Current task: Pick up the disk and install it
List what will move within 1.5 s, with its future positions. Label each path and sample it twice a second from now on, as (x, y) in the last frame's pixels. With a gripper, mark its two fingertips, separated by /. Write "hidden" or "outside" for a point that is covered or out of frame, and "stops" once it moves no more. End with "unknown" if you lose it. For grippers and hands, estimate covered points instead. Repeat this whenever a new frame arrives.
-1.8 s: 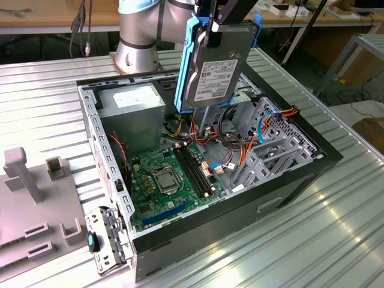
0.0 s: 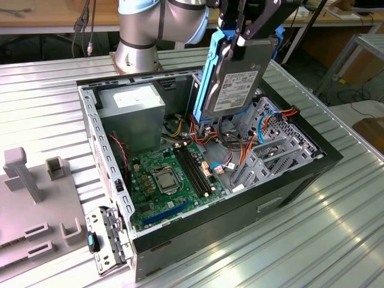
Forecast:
hard disk in blue caddy: (236, 77) (244, 84) (254, 91) (259, 93)
gripper: (226, 46)/(236, 56) (235, 55)/(246, 66) (246, 62)/(257, 73) (252, 64)/(263, 76)

